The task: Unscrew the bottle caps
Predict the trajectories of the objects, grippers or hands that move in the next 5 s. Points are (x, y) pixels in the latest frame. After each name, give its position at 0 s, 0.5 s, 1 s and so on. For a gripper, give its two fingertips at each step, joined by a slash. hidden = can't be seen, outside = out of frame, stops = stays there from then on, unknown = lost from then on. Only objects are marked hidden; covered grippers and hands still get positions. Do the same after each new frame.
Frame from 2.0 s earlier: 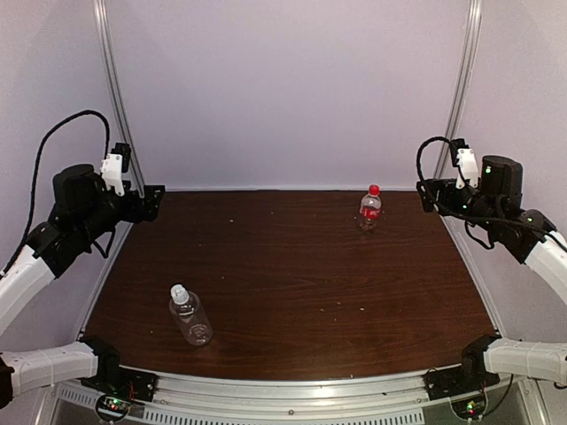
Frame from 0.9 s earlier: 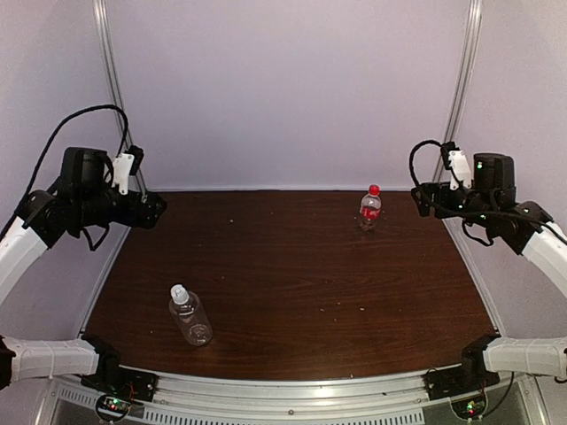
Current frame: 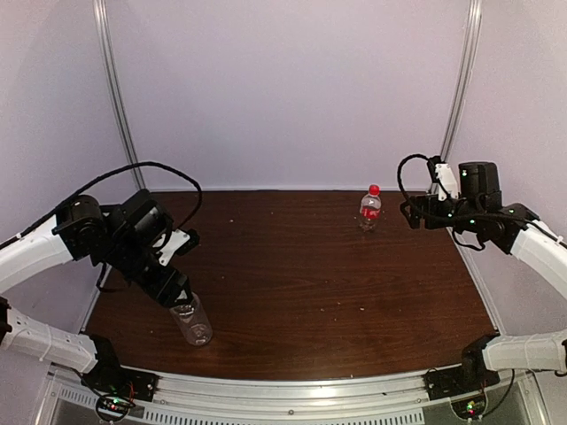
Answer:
clear plastic bottle: (191, 318) (192, 318) (228, 301) (298, 280) (332, 263) (340, 262) (340, 263) (339, 263) (333, 266) (322, 269) (318, 266)
white bottle cap: (179, 294) (181, 294) (212, 275) (272, 251) (299, 234) (303, 234) (304, 234) (305, 232) (301, 231) (291, 231) (288, 226)
robot's left gripper: (171, 286)/(191, 300) (179, 292)/(189, 299) (214, 274)/(222, 281) (282, 250)/(288, 256) (302, 235)/(307, 240) (307, 239)/(311, 242) (307, 238)/(310, 241) (302, 234)/(308, 243) (287, 212)/(289, 236) (295, 217)/(290, 239) (297, 225)/(293, 235)
robot's right gripper: (400, 208)/(431, 204) (400, 209)/(431, 206) (394, 209)/(422, 204) (363, 226)/(380, 211) (337, 259)/(346, 233) (327, 273)/(334, 244) (323, 277)/(328, 254) (325, 274)/(328, 256) (319, 278)/(317, 261) (310, 280)/(303, 264) (307, 279)/(300, 264)

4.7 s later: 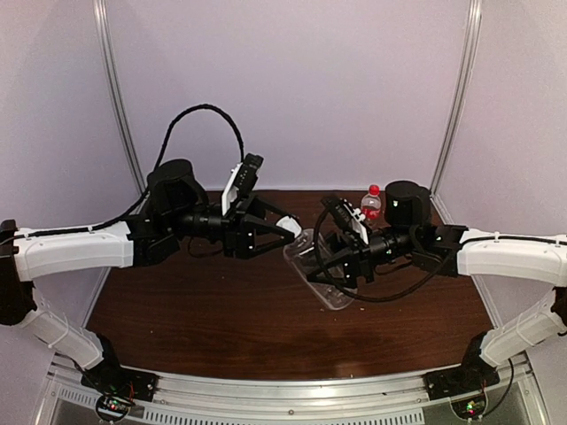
robot's left gripper: (298, 223)/(293, 238) (296, 225)/(293, 235) (292, 212)/(297, 214) (286, 206)/(298, 208) (280, 202)/(282, 226) (297, 221)/(290, 242) (296, 218)/(292, 229) (296, 208)/(299, 213) (293, 203)/(304, 206) (288, 202)/(299, 222) (293, 218)/(290, 251)
robot's right gripper: (308, 279)/(301, 264) (307, 278)/(300, 264) (301, 261)/(305, 246) (301, 261)/(307, 245) (304, 283)/(301, 266) (307, 281)/(298, 265) (306, 282)/(297, 267) (303, 267)/(305, 251) (304, 258)/(311, 243) (306, 273)/(307, 257) (310, 286)/(302, 270)

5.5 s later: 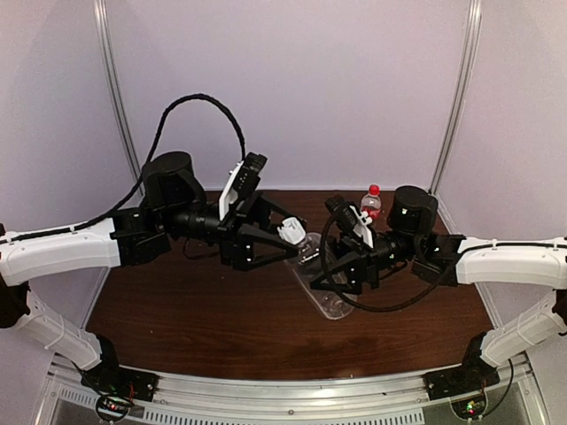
clear plastic bottle: (320, 274) (319, 266) (320, 256) (323, 247) (321, 265) (318, 273) (317, 267) (317, 256) (318, 252) (318, 260) (317, 274)
white bottle cap: (291, 231) (291, 224) (293, 214) (299, 203) (291, 224) (285, 232) (285, 224) (288, 214) (289, 210) (287, 221) (284, 235)
robot's left gripper: (305, 225)/(297, 252) (300, 224)/(299, 233) (296, 203)/(302, 205) (289, 199)/(306, 205) (284, 200)/(288, 219) (300, 220)/(291, 238) (296, 227)/(292, 236) (295, 214)/(299, 217) (292, 209)/(303, 210) (281, 201)/(296, 214) (290, 214)/(287, 242)
robot's right gripper: (311, 284)/(300, 270) (308, 283)/(300, 268) (302, 257)/(308, 243) (306, 250)/(315, 237) (306, 276)/(307, 260) (304, 285)/(300, 270) (303, 279)/(299, 265) (300, 259)/(305, 245) (301, 256)/(308, 242) (302, 266)/(305, 251) (305, 289)/(299, 273)

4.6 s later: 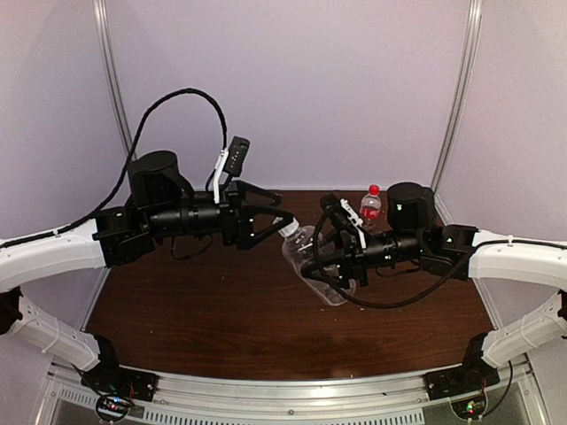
clear plastic bottle: (318, 264) (317, 277) (316, 277) (314, 269) (313, 252) (314, 252) (320, 249) (349, 247) (349, 274) (336, 290) (331, 294)
white bottle cap: (286, 226) (283, 238) (282, 237) (281, 228) (281, 211) (280, 210) (301, 330) (375, 374) (380, 377) stops
robot's left gripper: (281, 200)/(292, 218) (295, 223)/(289, 250) (299, 230)/(293, 250) (294, 219)/(295, 227) (290, 205)/(297, 205) (288, 205)/(296, 205) (283, 208)/(293, 208) (242, 233)/(258, 241) (267, 252)/(281, 269) (295, 247)/(306, 262) (312, 260)/(317, 267)
robot's right gripper: (302, 273)/(303, 257) (305, 289)/(298, 274) (304, 290)/(297, 275) (299, 273)/(298, 257) (297, 255)/(305, 240) (298, 257)/(306, 242) (304, 254)/(313, 240) (333, 249)/(344, 238) (332, 281)/(341, 269) (320, 297)/(323, 284) (315, 299)/(317, 286)

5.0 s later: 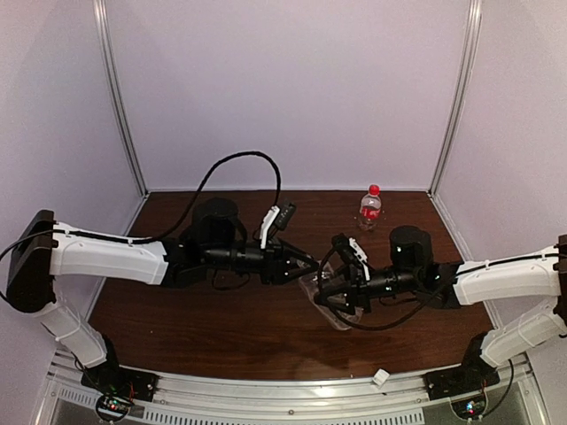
clear plastic bottle: (330, 294) (330, 292) (290, 265) (247, 241) (242, 242) stops
white bottle cap: (380, 377) (380, 377) (380, 377) (380, 377) (380, 377) (380, 377) (380, 377) (378, 376) (372, 373) (339, 353) (284, 317)
robot's left gripper: (313, 261)/(317, 267) (312, 259)/(316, 264) (273, 236)/(280, 241) (235, 217)/(245, 220) (234, 219)/(243, 222) (228, 217)/(249, 226) (213, 194)/(244, 205) (206, 200)/(237, 210) (201, 202)/(232, 212) (195, 204)/(226, 214) (184, 205)/(216, 215)
robot's right gripper: (315, 300)/(317, 287) (313, 300)/(318, 281) (318, 290)/(334, 271) (331, 289)/(353, 276) (340, 295)/(362, 284) (346, 307)/(368, 296) (359, 357)/(382, 342) (370, 380)/(390, 365) (374, 381)/(383, 374) (320, 348)/(328, 341) (257, 299)/(265, 292)

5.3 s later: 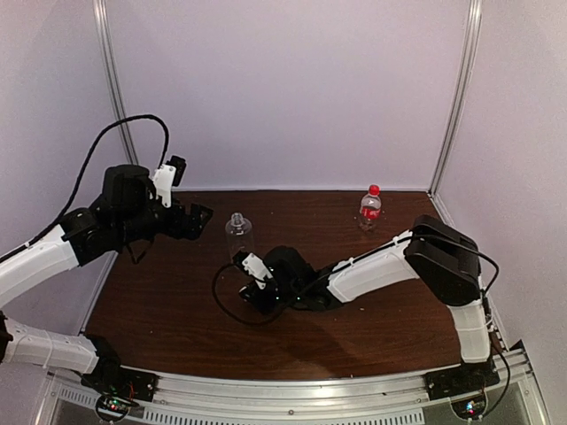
robot's left gripper: (179, 203)/(211, 213) (176, 205)/(208, 214) (175, 205)/(208, 214) (175, 205)/(208, 214) (173, 204)/(205, 213) (180, 211)/(211, 220) (184, 213)/(214, 223) (185, 213)/(214, 223) (185, 213)/(214, 223) (179, 206)/(208, 216) (194, 209)/(219, 221)
robot's right gripper: (242, 294)/(249, 287) (237, 284)/(244, 278) (237, 288)/(245, 279) (241, 295)/(255, 279) (271, 254)/(298, 238) (343, 193)/(376, 187) (360, 188)/(388, 186) (364, 192)/(383, 190) (367, 193)/(377, 192) (370, 189)/(379, 188) (356, 184)/(364, 183)

